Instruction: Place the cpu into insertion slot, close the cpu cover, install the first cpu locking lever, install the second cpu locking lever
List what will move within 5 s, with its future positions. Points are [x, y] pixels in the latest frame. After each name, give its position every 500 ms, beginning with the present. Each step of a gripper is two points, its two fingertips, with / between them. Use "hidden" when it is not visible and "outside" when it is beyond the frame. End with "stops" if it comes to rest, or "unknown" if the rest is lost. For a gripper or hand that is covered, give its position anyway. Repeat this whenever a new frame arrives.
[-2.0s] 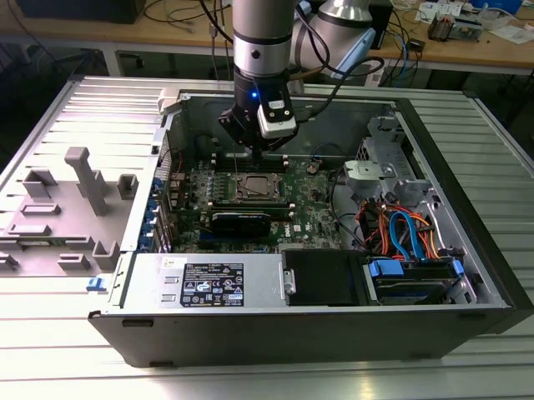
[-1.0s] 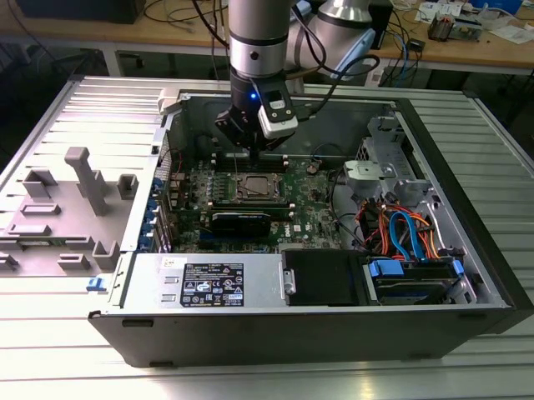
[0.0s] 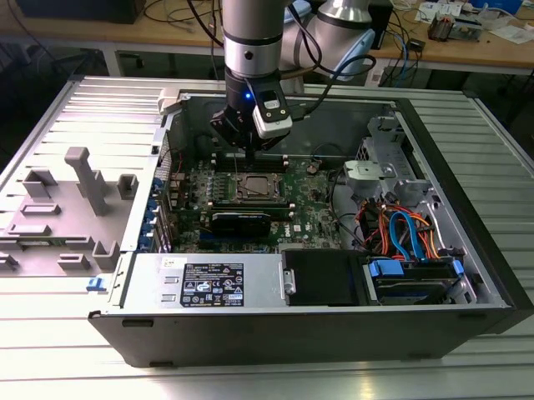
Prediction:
gripper: [251, 163]/[250, 163] [251, 163]/[250, 163] [249, 163]/[248, 163] [241, 163]/[241, 163] [236, 164]/[236, 164] [235, 164]/[235, 164] [235, 164]/[234, 164] [235, 164]/[234, 164] [234, 165]/[234, 165] [229, 162]/[229, 162] [228, 154]/[228, 154]

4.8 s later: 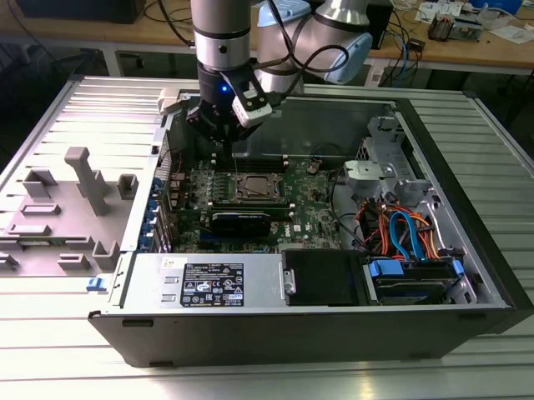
thin metal CPU locking lever: [235, 162] [235, 162] [235, 162] [235, 162] [236, 162] [237, 162] [240, 163] [249, 165] stops
gripper: [228, 155]/[228, 155] [228, 152]/[228, 152] [229, 151]/[229, 151] [229, 151]/[229, 151] [230, 151]/[230, 151] [231, 151]/[231, 151] [233, 151]/[233, 151] [238, 152]/[238, 152] [240, 152]/[240, 152] stops

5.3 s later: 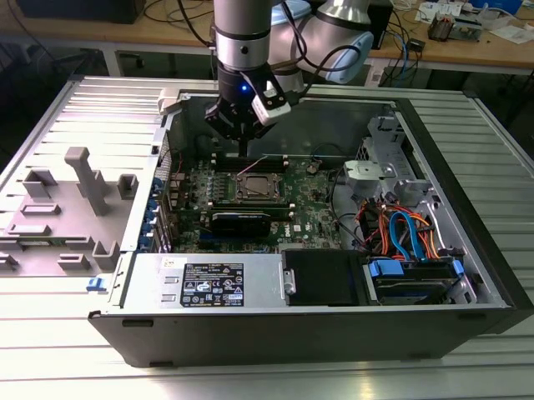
gripper: [242, 154]/[242, 154] [244, 154]/[244, 154] [244, 154]/[244, 154] [244, 156]/[244, 156] [246, 157]/[246, 157] [248, 157]/[248, 157] [251, 157]/[250, 157] [253, 159]/[253, 159] stops

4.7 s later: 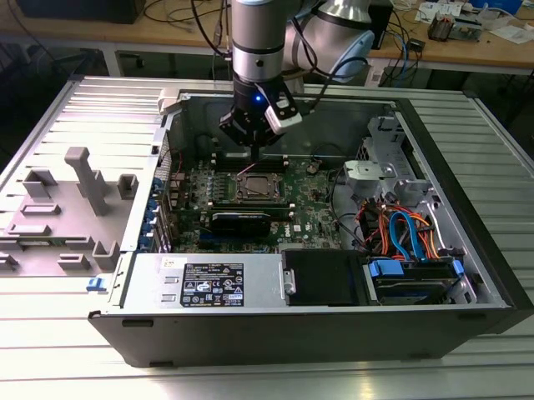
gripper: [255, 159]/[254, 159] [255, 159]/[255, 159] [257, 159]/[257, 160] [260, 160]/[260, 160] [263, 162]/[263, 162] [264, 164]/[264, 164] [266, 165]/[265, 165] stops

